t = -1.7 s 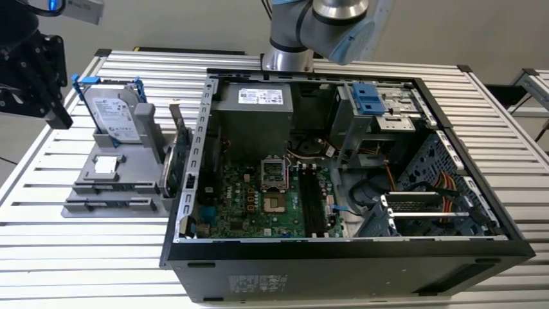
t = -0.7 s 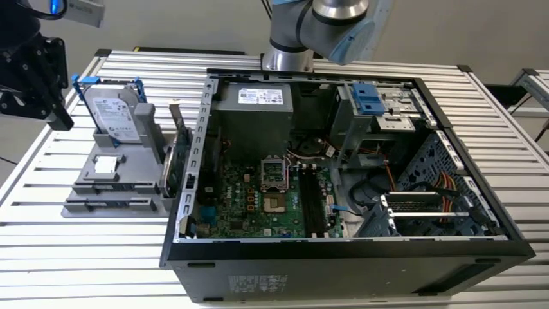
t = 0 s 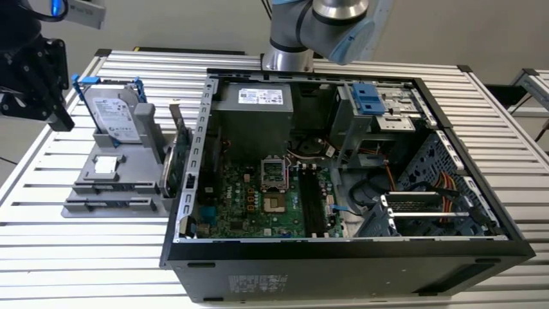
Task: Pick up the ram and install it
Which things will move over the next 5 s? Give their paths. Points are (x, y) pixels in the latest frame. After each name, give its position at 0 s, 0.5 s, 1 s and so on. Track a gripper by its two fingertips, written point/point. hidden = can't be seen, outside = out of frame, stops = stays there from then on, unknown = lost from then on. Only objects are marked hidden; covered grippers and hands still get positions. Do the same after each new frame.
gripper: (65, 127)/(65, 127) (65, 128)/(65, 128) (66, 129)/(66, 129) (67, 130)/(67, 130) (68, 132)/(68, 132) (69, 133)/(69, 133) (70, 134)/(70, 134) stops

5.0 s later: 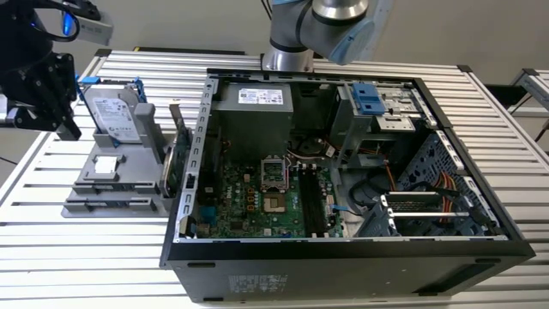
gripper: (72, 137)/(72, 137) (73, 137)/(73, 137) (74, 139)/(74, 139) (75, 141)/(75, 141) (75, 142)/(75, 142) (76, 144)/(76, 144) (77, 145)/(77, 145) (77, 146)/(77, 146) stops

